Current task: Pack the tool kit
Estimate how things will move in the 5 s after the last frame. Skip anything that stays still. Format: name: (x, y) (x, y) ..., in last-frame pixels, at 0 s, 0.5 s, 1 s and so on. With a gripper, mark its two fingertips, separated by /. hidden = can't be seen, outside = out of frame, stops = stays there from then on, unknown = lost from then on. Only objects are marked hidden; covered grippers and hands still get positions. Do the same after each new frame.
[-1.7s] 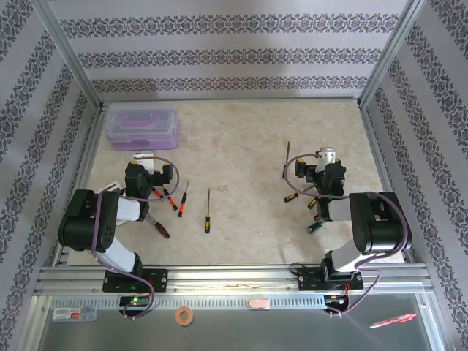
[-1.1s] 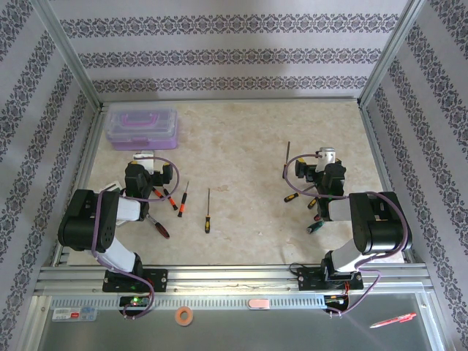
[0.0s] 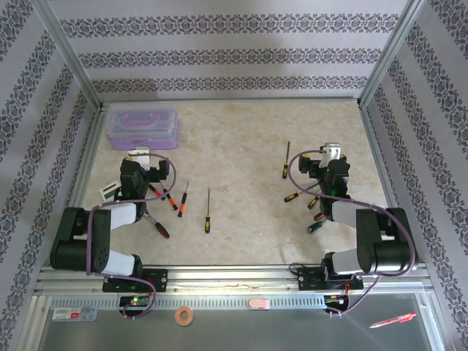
purple toolbox with clear lid: (143, 129) (143, 129) (143, 129) (142, 129) (141, 129) (148, 133) (213, 141) (232, 147) (232, 147) (235, 148) (240, 154)
robot's left gripper: (137, 157)/(162, 158) (107, 130)/(132, 118) (104, 134)/(123, 117) (106, 120)/(127, 107) (99, 117)/(121, 107) (110, 124)/(130, 114) (182, 136)/(201, 125) (192, 135)/(212, 125) (196, 114)/(215, 109) (198, 129)/(216, 125) (203, 150)/(221, 146)
robot's right gripper: (306, 154)/(332, 154) (317, 125)/(342, 134) (298, 153)/(318, 165) (283, 159)/(304, 168) (281, 161)/(302, 169) (281, 161)/(301, 169) (272, 161)/(292, 167) (270, 167)/(280, 170) (259, 165)/(267, 167) (260, 153)/(267, 156) (266, 143)/(275, 148)

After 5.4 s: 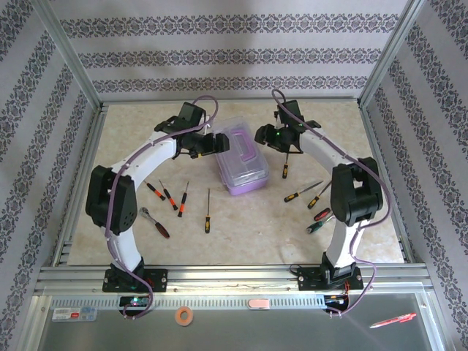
purple toolbox with clear lid: (241, 156) (234, 158) (227, 160) (231, 161) (236, 161) (237, 162) (237, 162) (237, 162) stops
robot's left gripper: (208, 152)/(227, 148) (207, 147)/(226, 143) (207, 151)/(228, 147) (211, 148)/(231, 148) (220, 144)/(242, 147) (217, 145)/(238, 148) (217, 150)/(238, 153) (218, 154)/(237, 156) (218, 154)/(234, 155) stops
robot's right gripper: (258, 139)/(269, 144) (251, 159)/(262, 164) (247, 164)/(258, 169) (271, 165)/(283, 172) (269, 166)/(281, 173) (271, 165)/(283, 173) (260, 168)/(271, 174) (260, 165)/(271, 173) (262, 160)/(269, 170) (260, 153)/(264, 163) (255, 155)/(258, 166)

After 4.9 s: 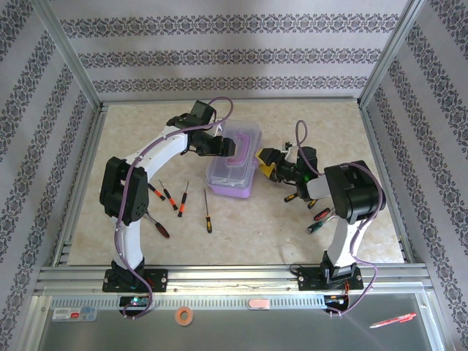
robot's left gripper: (216, 154)/(232, 154) (216, 154)/(231, 154) (215, 153)/(231, 153) (215, 153)/(231, 153) (215, 149)/(231, 151) (222, 146)/(236, 151) (222, 146)/(235, 151) (219, 147)/(233, 150) (216, 148)/(231, 151) (216, 146)/(232, 149) (206, 147)/(229, 154)
robot's right gripper: (256, 155)/(259, 165) (255, 154)/(256, 164) (255, 153)/(255, 163) (259, 153)/(259, 162) (263, 146)/(263, 155) (262, 156)/(262, 166) (257, 156)/(258, 166) (256, 152)/(256, 162) (258, 145)/(258, 154) (271, 138)/(274, 145) (278, 138)/(299, 140)

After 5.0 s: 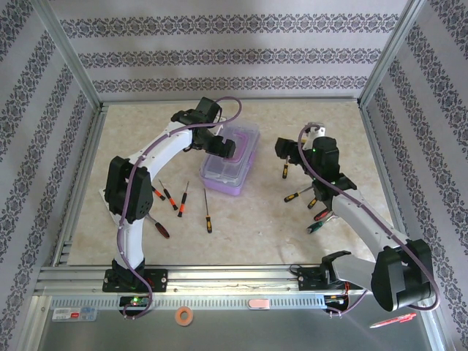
robot's left gripper: (206, 147)/(228, 153) (210, 148)/(229, 152) (217, 148)/(233, 151) stops
robot's right gripper: (281, 139)/(301, 141) (272, 144)/(282, 150) (269, 142)/(272, 150) (271, 144)/(273, 153) (261, 150)/(263, 159) (261, 150)/(263, 159) (263, 149)/(265, 159) (263, 149)/(265, 159) (263, 151)/(265, 160) (260, 153)/(262, 163) (255, 150)/(257, 160)

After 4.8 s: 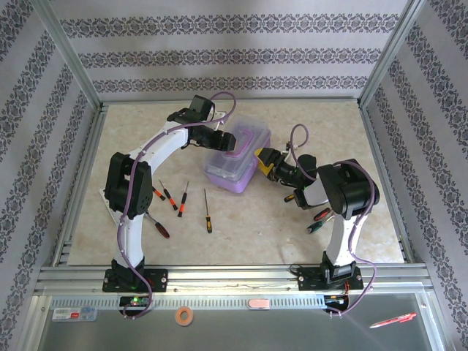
robot's left gripper: (218, 145)/(232, 147) (215, 144)/(230, 146) (216, 145)/(231, 148) (215, 143)/(231, 146) (216, 144)/(232, 144) (221, 147)/(236, 144) (218, 149)/(231, 143) (219, 150)/(233, 143) (195, 146)/(210, 134) (183, 158)/(197, 146) (184, 161)/(199, 149)
robot's right gripper: (256, 152)/(258, 162) (254, 146)/(255, 157) (258, 144)/(260, 157) (270, 134)/(270, 141) (271, 140)/(279, 147) (271, 145)/(283, 152) (254, 138)/(263, 146) (247, 137)/(253, 144) (242, 130)/(248, 137) (231, 127)/(237, 133) (214, 124)/(222, 130)

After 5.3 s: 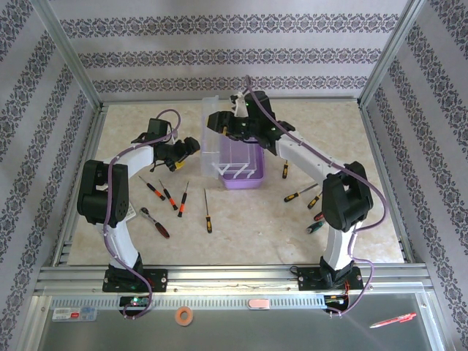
purple toolbox with clear lid: (233, 145) (228, 148) (222, 149) (223, 149) (225, 149) (228, 148) (231, 152) (228, 150) (228, 147) (231, 142) (231, 142)
robot's left gripper: (184, 162)/(198, 150) (173, 165)/(188, 153) (171, 166)/(186, 153) (172, 164)/(187, 152) (166, 163)/(183, 151) (165, 159)/(182, 148) (165, 159)/(182, 148) (163, 155)/(181, 144) (162, 146)/(181, 134) (159, 148)/(179, 135) (139, 190)/(159, 176)
robot's right gripper: (206, 124)/(216, 129) (194, 128)/(205, 131) (193, 131)/(206, 132) (265, 121)/(279, 125) (256, 152)/(267, 154) (266, 155)/(268, 155) (270, 149)/(272, 149) (268, 150)/(270, 150) (270, 149)/(272, 149) (267, 140)/(276, 143) (273, 142)/(287, 145)

